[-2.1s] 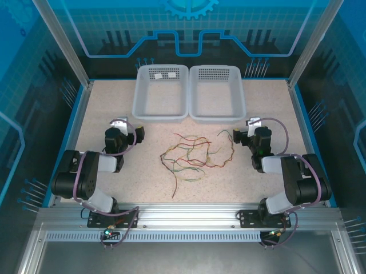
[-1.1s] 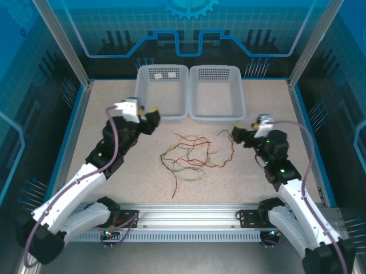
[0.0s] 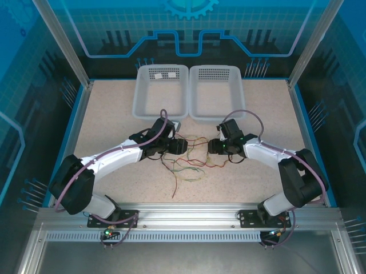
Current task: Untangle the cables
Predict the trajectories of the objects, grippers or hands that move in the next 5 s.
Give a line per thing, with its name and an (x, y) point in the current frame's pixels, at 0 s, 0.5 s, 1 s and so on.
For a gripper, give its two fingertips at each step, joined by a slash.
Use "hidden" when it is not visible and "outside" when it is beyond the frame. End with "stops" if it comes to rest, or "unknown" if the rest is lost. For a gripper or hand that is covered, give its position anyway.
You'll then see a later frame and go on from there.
red cable: (220, 156) (221, 152) (222, 145) (215, 142) (208, 138) (203, 135) (202, 134) (210, 135) (215, 136) stops
yellow and green cable: (223, 151) (225, 148) (228, 141) (221, 137) (215, 133) (209, 130) (209, 127) (216, 129) (224, 129) (229, 128) (228, 131)
robot's left gripper: (174, 144)/(185, 146) (173, 143)/(184, 145) (182, 135)/(193, 141) (199, 130)/(207, 144) (207, 136)/(207, 137) (208, 133)/(208, 133) (208, 132)/(208, 133) (205, 129)/(210, 138) (195, 124)/(206, 144) (201, 133)/(209, 152) (208, 142)/(209, 144)
robot's right gripper: (211, 148)/(220, 148) (217, 139)/(217, 139) (221, 129)/(221, 129) (209, 121)/(209, 121) (199, 121)/(199, 121) (201, 122)/(218, 116) (201, 130)/(211, 124) (204, 124)/(204, 124) (221, 117)/(221, 117) (222, 118)/(222, 118) (219, 119)/(219, 119)

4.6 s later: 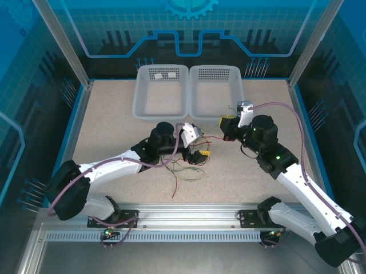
red cable: (218, 135) (217, 136) (224, 146) (214, 149) (187, 128) (156, 93) (144, 75) (148, 80) (154, 91) (156, 99) (160, 101)
yellow and green cable: (229, 127) (228, 131) (236, 142) (228, 146) (224, 136) (246, 127) (262, 148) (262, 151) (254, 123) (244, 96) (229, 90)
robot's left gripper: (203, 135)/(210, 152) (208, 143)/(208, 144) (203, 142)/(203, 143) (182, 134)/(182, 135) (160, 122)/(161, 122) (130, 111)/(131, 111) (101, 95)/(102, 95) (136, 94)/(137, 94) (136, 97)/(137, 97) (139, 100)/(144, 99) (143, 94)/(155, 93)
robot's right gripper: (221, 118)/(221, 118) (219, 119)/(219, 119) (242, 116)/(242, 116) (261, 118)/(262, 118) (271, 120)/(271, 121) (286, 124)/(286, 124) (292, 128)/(292, 128) (285, 119)/(285, 119) (275, 80)/(275, 80) (252, 60)/(252, 60) (240, 44)/(240, 44)

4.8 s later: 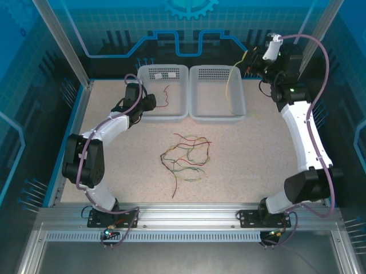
yellow and green cable: (233, 93) (223, 86) (217, 90) (213, 100) (210, 104) stops
robot's left gripper: (140, 101)/(151, 99) (153, 102)/(167, 103) (154, 128)/(169, 130) (154, 126)/(169, 128) (151, 126)/(171, 129) (159, 139)/(177, 142) (167, 143)/(180, 146) (163, 139)/(177, 142) (163, 139)/(177, 141) (161, 140)/(175, 143) (159, 142)/(174, 144)
robot's right gripper: (246, 54)/(246, 54) (231, 42)/(231, 42) (218, 53)/(218, 53) (212, 72)/(216, 73) (216, 58)/(226, 59) (207, 123)/(220, 117) (206, 138)/(217, 135) (195, 135)/(205, 131) (189, 136)/(197, 131) (189, 135)/(200, 129) (207, 134)/(217, 131)

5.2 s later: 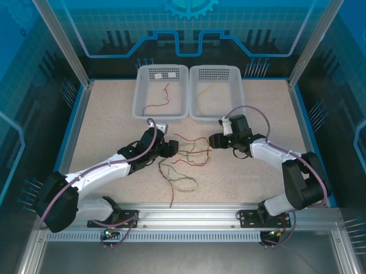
red cable: (194, 151) (194, 151) (195, 149) (193, 142) (201, 131) (201, 136) (201, 140) (200, 145) (198, 148) (195, 151) (189, 149)
green and yellow cable: (194, 151) (194, 151) (195, 150) (193, 143) (198, 134) (199, 137) (199, 139) (198, 142) (195, 144) (192, 147) (188, 146)
robot's left gripper: (159, 141)/(174, 143) (159, 141)/(175, 144) (159, 141)/(175, 144) (159, 141)/(175, 144) (159, 139)/(175, 142) (158, 133)/(175, 137) (149, 119)/(163, 124) (161, 115)/(170, 131) (168, 115)/(173, 133) (174, 121)/(176, 133) (175, 125)/(175, 126)
robot's right gripper: (211, 140)/(221, 139) (206, 144)/(215, 143) (205, 140)/(209, 139) (205, 132)/(206, 132) (214, 120)/(214, 120) (229, 109)/(229, 109) (226, 112)/(226, 112) (207, 129)/(207, 129) (199, 135)/(199, 135) (199, 132)/(199, 132) (200, 131)/(200, 131)

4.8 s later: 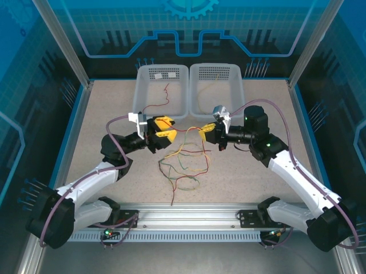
red cable: (193, 153) (183, 143) (179, 136) (176, 143) (178, 144) (172, 136) (166, 128) (162, 129) (158, 127) (152, 99) (158, 84)
green and yellow cable: (190, 149) (185, 141) (182, 135) (181, 137) (184, 139) (187, 131) (190, 122) (219, 115) (247, 110) (250, 113) (250, 114)
robot's left gripper: (174, 121)/(176, 131) (175, 124)/(175, 124) (173, 118)/(173, 118) (175, 120)/(175, 120) (174, 118)/(174, 118) (158, 117)/(158, 117) (143, 114)/(143, 114) (133, 115)/(133, 115) (121, 112)/(121, 112) (129, 79)/(129, 79) (135, 55)/(135, 55)
robot's right gripper: (200, 132)/(200, 132) (198, 133)/(200, 129) (186, 150)/(197, 130) (178, 131)/(189, 123) (176, 133)/(181, 131) (185, 127)/(185, 127) (217, 110)/(217, 110) (247, 113)/(247, 113) (263, 113)/(263, 113) stops

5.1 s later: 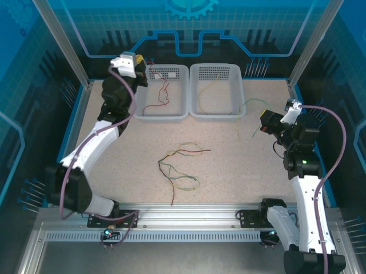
red cable: (158, 102) (160, 102) (161, 102) (170, 99) stops
red cable: (158, 82) (164, 92) (164, 93) (163, 94) (162, 95) (161, 97) stops
green and yellow cable: (249, 113) (249, 113) (248, 113) (247, 113) (243, 114) (232, 96) (223, 88) (217, 88) (215, 90) (217, 90) (218, 90)
robot's left gripper: (140, 57)/(140, 57) (155, 78)/(155, 78) (157, 89)/(157, 89) (158, 101)/(158, 101) (150, 96)/(163, 95) (148, 86)/(169, 88) (165, 134)/(183, 141) (162, 142)/(182, 148) (158, 139)/(178, 143) (163, 135)/(181, 139) (176, 143)/(189, 150)
robot's right gripper: (264, 111)/(264, 111) (264, 112)/(264, 112) (262, 112)/(262, 112) (261, 112)/(261, 112) (256, 112)/(256, 112) (246, 94)/(246, 94) (233, 77)/(233, 77) (221, 82)/(227, 84) (227, 83)/(239, 83) (219, 119)/(232, 116) (213, 144)/(225, 143)

